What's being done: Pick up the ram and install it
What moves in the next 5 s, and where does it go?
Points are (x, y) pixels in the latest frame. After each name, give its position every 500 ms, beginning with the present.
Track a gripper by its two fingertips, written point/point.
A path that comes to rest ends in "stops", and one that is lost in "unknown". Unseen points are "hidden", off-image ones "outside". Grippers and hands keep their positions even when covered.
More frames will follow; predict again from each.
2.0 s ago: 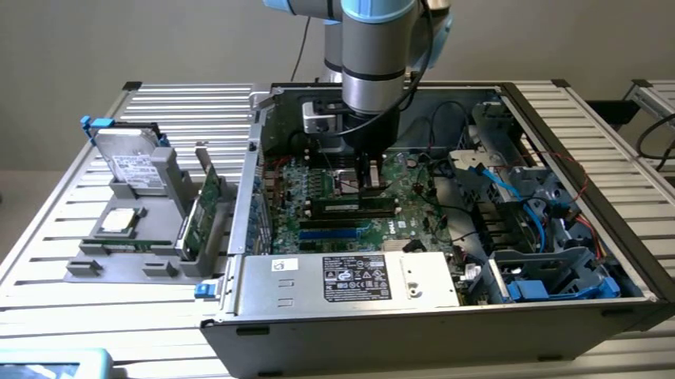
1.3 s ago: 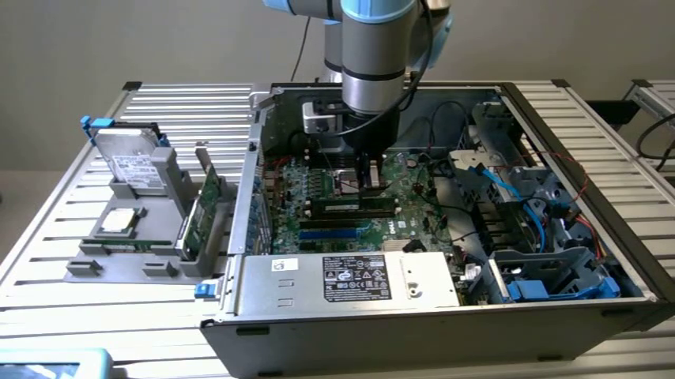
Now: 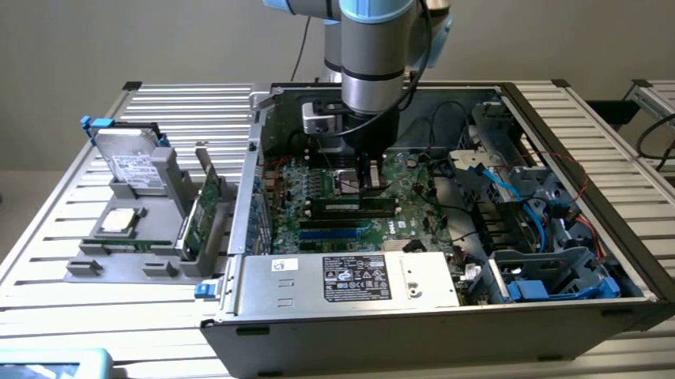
gripper: (365, 204)/(365, 206) (365, 204)/(365, 206) (364, 202)/(366, 207) (365, 199)/(366, 204) (367, 195)/(368, 200) (371, 193)/(373, 198) (371, 193)/(373, 198) (371, 193)/(373, 198) (372, 194)/(373, 197) stops

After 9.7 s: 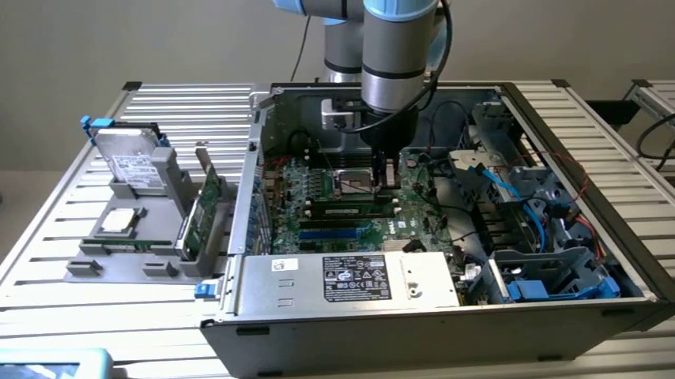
gripper: (380, 204)/(380, 204) (380, 204)/(380, 204) (377, 200)/(377, 201) (365, 200)/(365, 200) (351, 201)/(351, 201) (336, 201)/(336, 202) (331, 202)/(331, 202) stops

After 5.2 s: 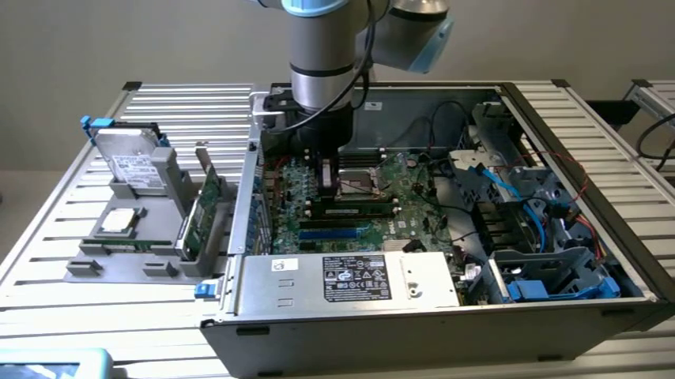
gripper: (327, 205)/(327, 205) (326, 206)/(326, 207) (326, 207)/(326, 207) (327, 205)/(327, 206) (335, 199)/(335, 199) (349, 195)/(349, 195) (357, 194)/(357, 195) stops

